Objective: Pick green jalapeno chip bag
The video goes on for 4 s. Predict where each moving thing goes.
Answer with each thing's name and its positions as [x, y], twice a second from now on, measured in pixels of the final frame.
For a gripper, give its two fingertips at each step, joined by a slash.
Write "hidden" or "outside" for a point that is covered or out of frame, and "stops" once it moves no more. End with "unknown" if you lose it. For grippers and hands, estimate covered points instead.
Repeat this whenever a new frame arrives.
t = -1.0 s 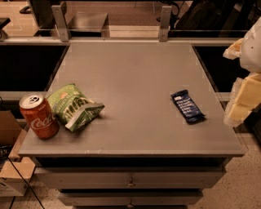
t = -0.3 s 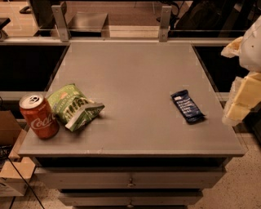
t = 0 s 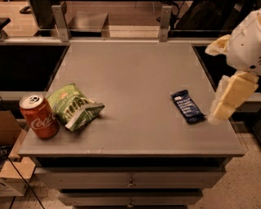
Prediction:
green jalapeno chip bag: [74, 107] [74, 107] [74, 107] [74, 107] [74, 107] [74, 107] [73, 107] [75, 101] [79, 90]
robot gripper with yellow fingers: [212, 122]/[206, 51] [174, 121]/[165, 52] [141, 123]/[132, 57] [112, 125]/[105, 63] [82, 127]/[77, 69] [69, 128]/[67, 77] [66, 126]/[66, 87] [66, 113]/[67, 93] [72, 98]/[72, 83]

